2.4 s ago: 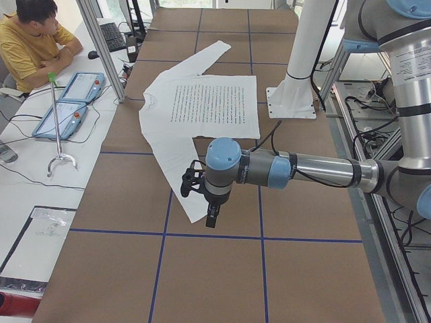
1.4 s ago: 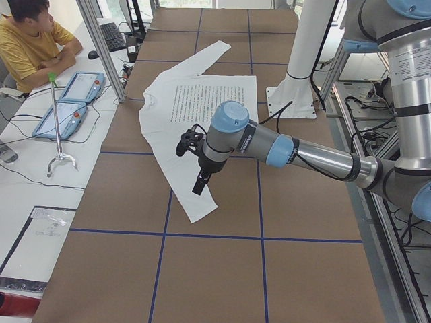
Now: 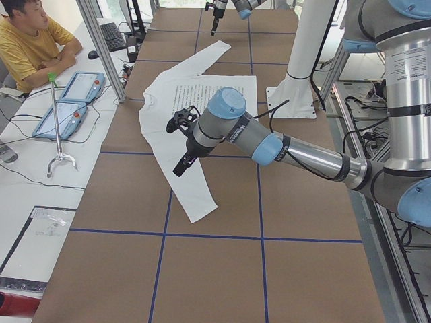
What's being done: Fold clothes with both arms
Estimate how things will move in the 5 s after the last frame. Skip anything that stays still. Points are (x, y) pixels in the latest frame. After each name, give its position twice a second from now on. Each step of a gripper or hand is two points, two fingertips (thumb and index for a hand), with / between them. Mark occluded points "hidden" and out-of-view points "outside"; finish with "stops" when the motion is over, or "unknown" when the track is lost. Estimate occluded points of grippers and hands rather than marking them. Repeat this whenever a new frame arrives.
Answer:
robot's right gripper: (212, 36)/(213, 32) (216, 42)/(216, 39) (218, 44)/(218, 40) (220, 45)/(220, 41) (220, 45)/(220, 42) (220, 44)/(220, 43) (217, 37)/(217, 37) (206, 29)/(206, 29) (193, 36)/(193, 36) (179, 48)/(179, 48) (172, 69)/(172, 69)

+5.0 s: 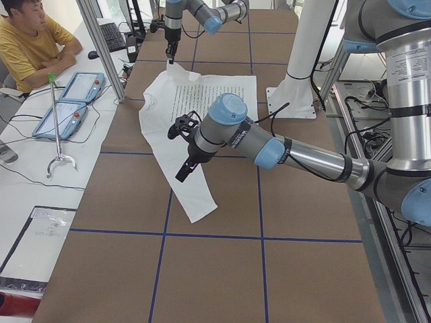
hand on the left: (63, 50)/(59, 54) (63, 50)/(59, 54) (63, 50)/(59, 54) (63, 50)/(59, 54) (56, 47)/(55, 51) (44, 41)/(47, 45) (32, 35)/(39, 39) (22, 10)/(30, 8) outside outside outside
hand on the right: (47, 61)/(41, 63) (47, 61)/(41, 63) (47, 61)/(41, 63) (47, 61)/(41, 63) (46, 56)/(40, 58) (43, 47)/(39, 50) (41, 38)/(37, 41) (40, 10)/(38, 9) outside outside outside
robot's left gripper: (180, 179)/(194, 162) (180, 181)/(194, 163) (180, 182)/(194, 164) (179, 182)/(194, 164) (166, 174)/(182, 157) (162, 167)/(180, 153) (173, 176)/(190, 163) (183, 196)/(199, 185) (198, 206)/(215, 196) (207, 210)/(223, 201) (209, 209)/(223, 202)
robot's right gripper: (172, 70)/(172, 70) (179, 92)/(179, 92) (177, 96)/(177, 96) (172, 98)/(177, 92) (161, 78)/(168, 70) (160, 47)/(164, 40) (178, 27)/(178, 20) (194, 18)/(192, 12) (197, 17)/(194, 11) stops

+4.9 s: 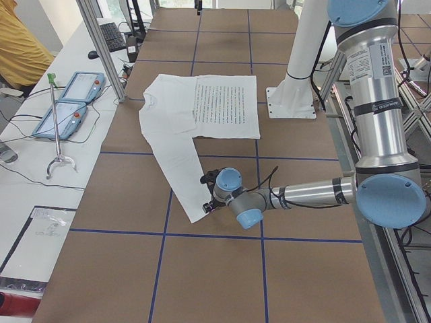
white long-sleeved shirt with black text: (193, 125) (193, 125) (193, 125) (193, 125) (193, 124) (194, 120) (194, 116) (195, 112) (198, 108) stops
robot's left gripper: (208, 210)/(224, 202) (210, 208)/(221, 202) (209, 208)/(220, 203) (212, 207)/(217, 204) (208, 198)/(209, 198) (183, 173)/(183, 173) (159, 138)/(159, 138) (155, 94)/(155, 94) (174, 71)/(174, 71) (190, 72)/(190, 72) (200, 75)/(201, 75)

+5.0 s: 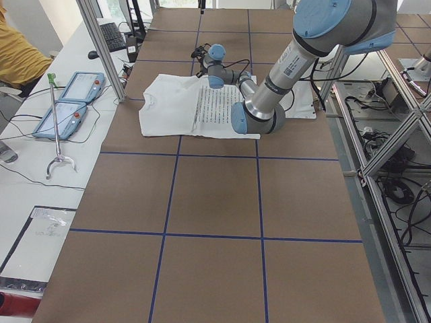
robot's left gripper: (201, 75)/(201, 75) (200, 76)/(206, 68) (191, 79)/(200, 67) (179, 88)/(191, 78) (169, 90)/(183, 81) (168, 85)/(182, 77) (173, 79)/(188, 71) (176, 80)/(191, 72) (177, 82)/(192, 73) stops
robot's right gripper: (202, 16)/(200, 10) (202, 15)/(199, 10) (200, 15)/(198, 10) (196, 20)/(195, 15) (192, 33)/(192, 28) (187, 54)/(188, 47) (183, 72)/(185, 65) (183, 85)/(185, 77) (186, 89)/(188, 80) stops

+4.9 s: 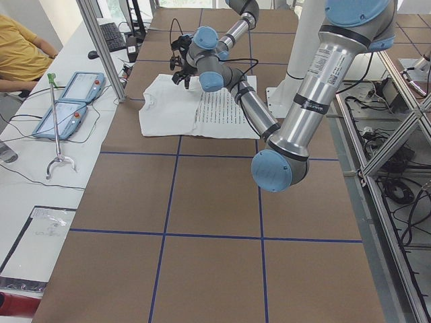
robot's left gripper: (177, 83)/(192, 75) (177, 84)/(192, 75) (177, 84)/(192, 75) (177, 84)/(192, 75) (177, 84)/(192, 75) (177, 85)/(192, 76) (177, 88)/(193, 79) (177, 88)/(193, 80) (178, 88)/(193, 80) (180, 90)/(194, 81) (196, 97)/(208, 84)
robot's right gripper: (187, 89)/(188, 81) (186, 89)/(187, 83) (188, 91)/(189, 86) (189, 92)/(190, 87) (190, 91)/(190, 88) (189, 88)/(189, 88) (191, 81)/(191, 81) (193, 79)/(193, 79) (191, 79)/(191, 73) (195, 72)/(195, 64) (215, 62)/(216, 56)

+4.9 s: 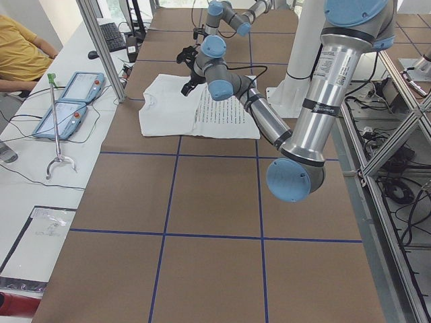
robot's left gripper: (190, 96)/(202, 84) (218, 103)/(226, 89) (242, 119)/(245, 104) (247, 133)/(250, 118) (250, 138)/(252, 124) (252, 138)/(254, 125) (254, 138)/(256, 127) (255, 133)/(255, 131) (256, 125)/(256, 124) (256, 112)/(256, 112) (256, 110)/(256, 109)
robot's right gripper: (210, 64)/(210, 57) (230, 61)/(231, 55) (238, 61)/(238, 55) (238, 61)/(239, 55) (238, 61)/(239, 55) (238, 61)/(239, 55) (238, 61)/(239, 55) (238, 61)/(239, 55) (238, 61)/(238, 56) (242, 66)/(244, 63) (247, 73)/(248, 70)

